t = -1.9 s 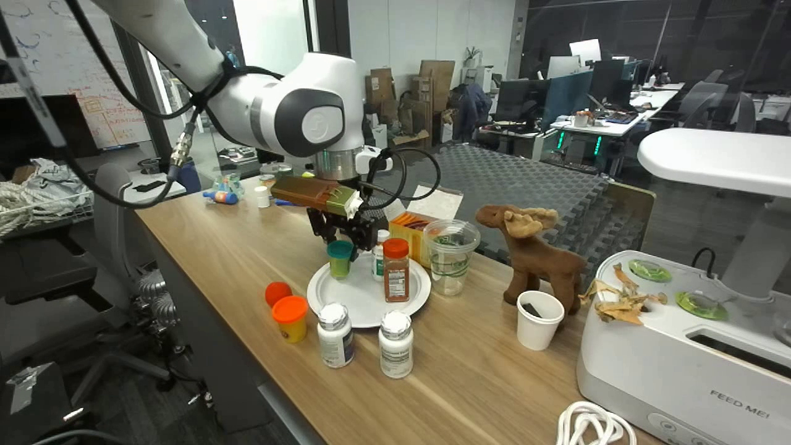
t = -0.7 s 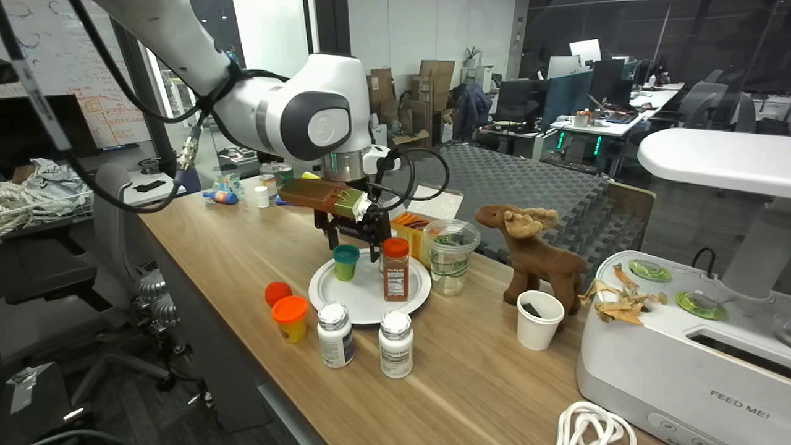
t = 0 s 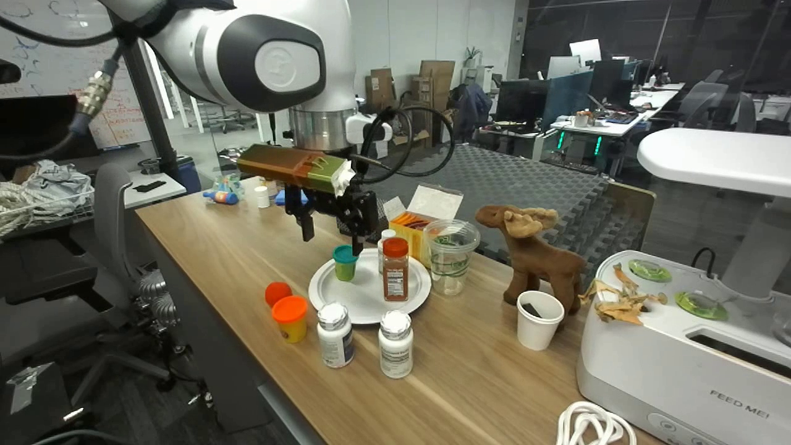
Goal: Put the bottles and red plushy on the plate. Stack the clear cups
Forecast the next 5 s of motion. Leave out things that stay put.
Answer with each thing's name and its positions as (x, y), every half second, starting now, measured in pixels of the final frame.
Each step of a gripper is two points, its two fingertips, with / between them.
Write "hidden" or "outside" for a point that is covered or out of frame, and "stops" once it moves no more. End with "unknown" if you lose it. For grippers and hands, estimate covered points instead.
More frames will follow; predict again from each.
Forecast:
white pill bottle with purple label: (395, 345) (395, 345) (395, 345) (395, 345) (395, 345) (393, 339) (394, 330) (394, 293) (362, 273) (368, 290) (387, 292)
gripper: (357, 253)/(311, 241) (369, 262)/(329, 240) (416, 331)/(386, 293) (434, 348)/(408, 306) (417, 358)/(394, 315) (397, 344)/(386, 319) (397, 336)/(387, 313) (402, 289)/(390, 270) (363, 274)/(350, 259) (376, 288)/(363, 275) (395, 290)/(381, 277)

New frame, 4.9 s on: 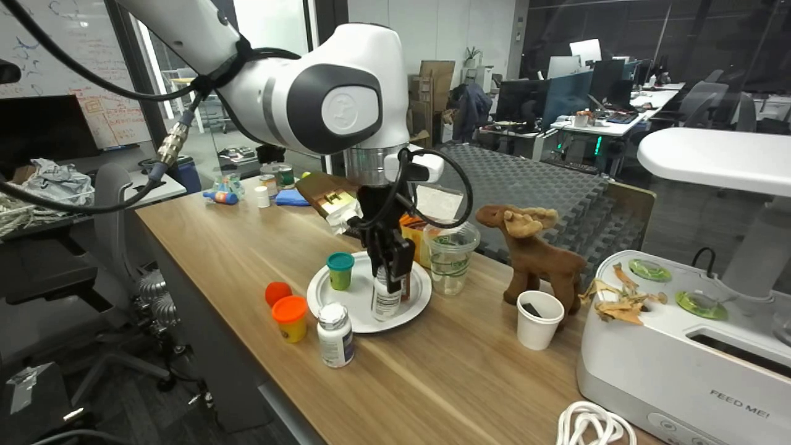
white pill bottle with purple label: (387, 292) (386, 292) (383, 293) (369, 292) (378, 292) stops
white pill bottle with purple label: (335, 335) (335, 335) (335, 335) (335, 335) (335, 335) (335, 335) (335, 335) (335, 335) (335, 335) (341, 326) (349, 314)
gripper: (394, 290)/(380, 276) (404, 295)/(378, 272) (406, 303)/(377, 272) (391, 310)/(364, 272) (372, 294)/(346, 257) (358, 304)/(336, 265) (339, 328)/(328, 284) (347, 342)/(338, 297) (339, 347)/(330, 304) (335, 341)/(329, 317) (346, 329)/(340, 305)

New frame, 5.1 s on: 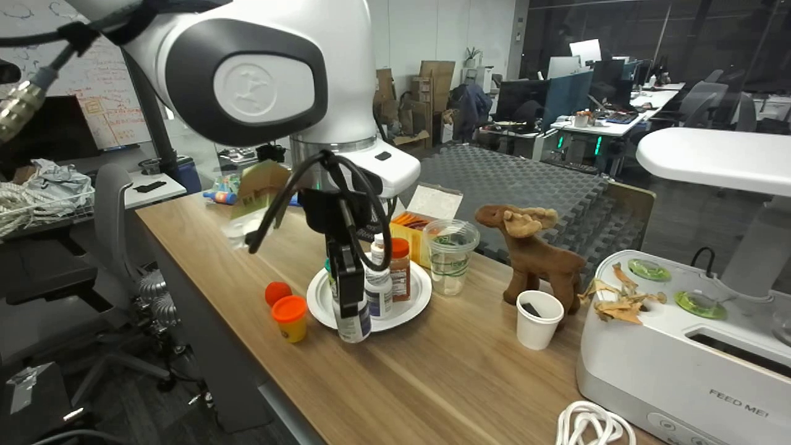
white pill bottle with purple label: (351, 310) (333, 289) (324, 276) (337, 283) (351, 279) (366, 272) stops
gripper: (349, 316)/(343, 293) (327, 278)/(317, 261) (326, 276)/(315, 261) (342, 283)/(330, 270) (357, 278)/(344, 265) (372, 271)/(359, 259) (378, 271)/(356, 251) (381, 263)/(356, 241) (373, 256)/(348, 234) (333, 253)/(310, 229) (311, 287)/(294, 253)

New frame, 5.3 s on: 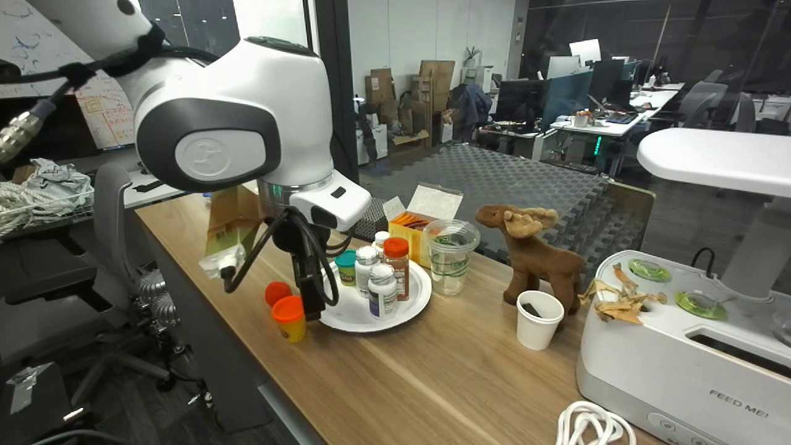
yellow tub with orange lid: (290, 319) (290, 319) (290, 319) (290, 319) (290, 317) (298, 305) (319, 295) (342, 297) (352, 302) stops
gripper: (313, 316)/(303, 276) (316, 330)/(310, 288) (304, 337)/(301, 295) (291, 336)/(290, 299) (285, 330)/(285, 306) (292, 317)/(291, 294) (322, 302)/(318, 280) (344, 305)/(338, 284) (354, 313)/(348, 293) (351, 304)/(340, 270) (310, 280)/(307, 249)

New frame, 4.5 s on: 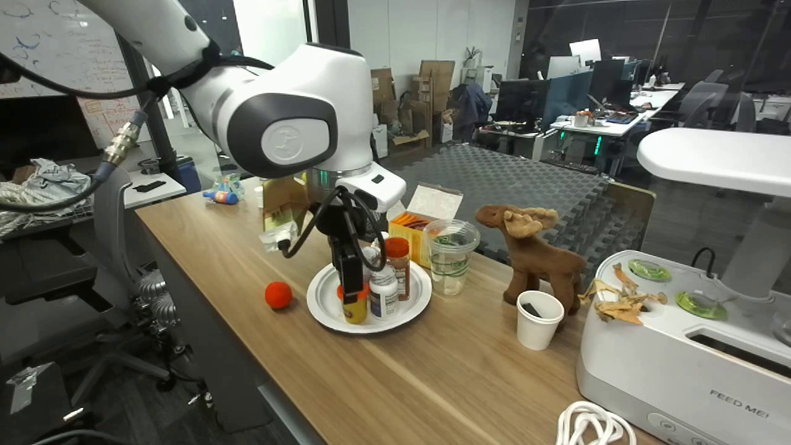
red plush ball: (278, 294) (278, 294) (278, 294) (278, 294) (278, 294) (278, 294) (286, 286) (297, 277) (314, 275) (339, 284) (341, 286)
gripper: (350, 302)/(339, 267) (306, 281)/(304, 249) (271, 288)/(276, 254) (279, 299)/(282, 265) (286, 305)/(284, 272) (277, 310)/(275, 282) (275, 308)/(274, 289) (280, 299)/(279, 280) (311, 285)/(310, 265) (320, 290)/(316, 264) (314, 278)/(306, 244)

